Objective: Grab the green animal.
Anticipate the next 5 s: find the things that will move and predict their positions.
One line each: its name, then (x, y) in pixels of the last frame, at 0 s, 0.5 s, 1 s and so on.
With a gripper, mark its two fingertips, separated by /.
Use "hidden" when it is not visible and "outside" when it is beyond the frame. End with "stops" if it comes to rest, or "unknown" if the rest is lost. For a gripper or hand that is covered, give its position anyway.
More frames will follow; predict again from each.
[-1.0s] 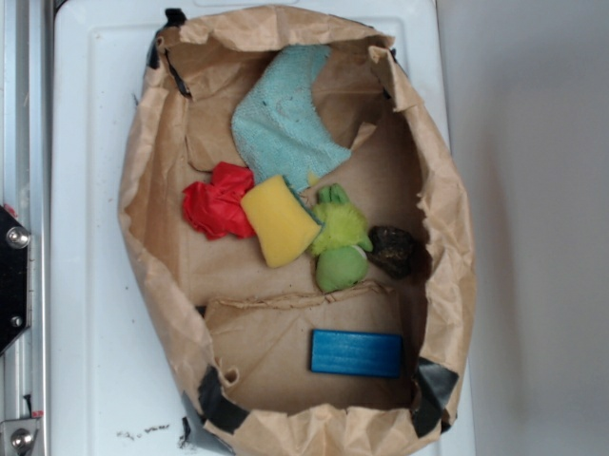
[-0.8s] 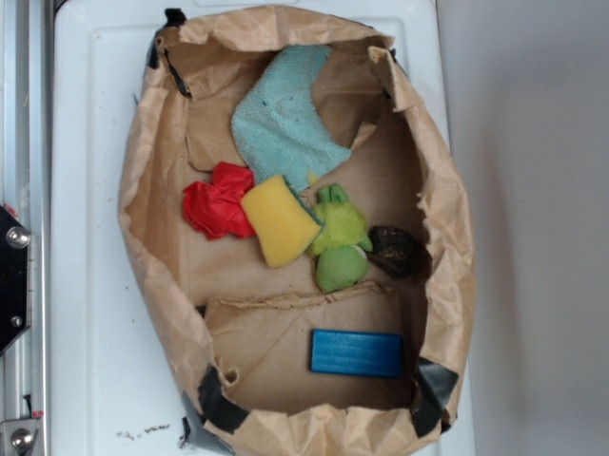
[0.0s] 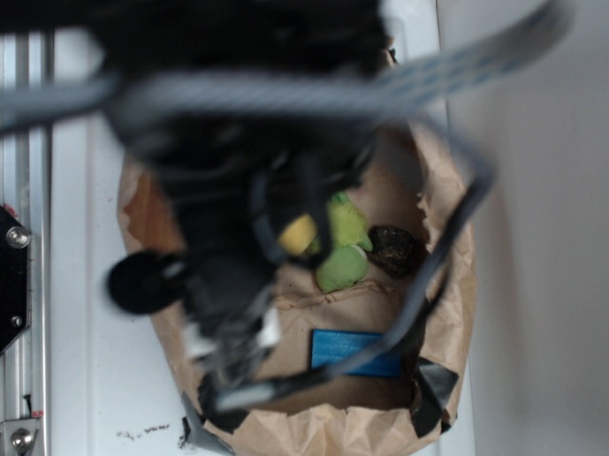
robot's right gripper: (238, 136)/(260, 277) (379, 108)/(412, 211) (377, 105)/(411, 206) (340, 139)/(354, 233) (363, 165)/(347, 255) (370, 176)/(342, 257) (356, 193)/(330, 273) (340, 202)/(314, 281) (340, 212)/(319, 293) (337, 208)/(321, 290) (338, 212)/(327, 296)

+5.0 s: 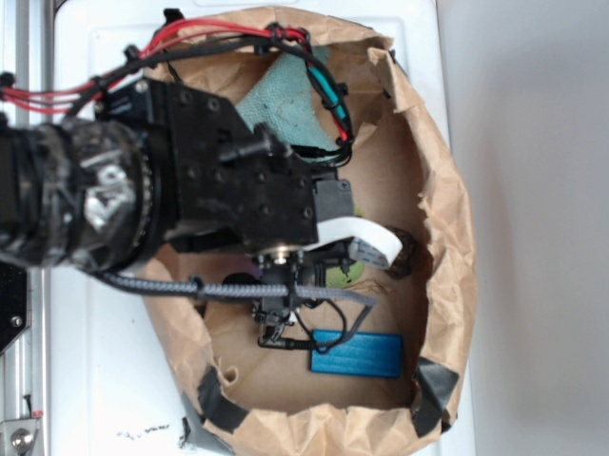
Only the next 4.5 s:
green plush animal: (343, 239) (355, 242) hidden hidden hidden hidden (404, 276) (400, 280) hidden hidden
dark brown rock: (393, 251) (399, 254) hidden hidden hidden hidden hidden hidden (409, 273) (409, 273)
robot's right gripper: (338, 212)/(327, 296) (340, 214)/(329, 297) (413, 213)/(404, 296) (430, 219)/(426, 283) (425, 233)/(421, 282) (412, 259)/(405, 311) (405, 273)/(397, 328) (390, 288)/(383, 349) (347, 203)/(349, 265) (306, 151)/(310, 219)

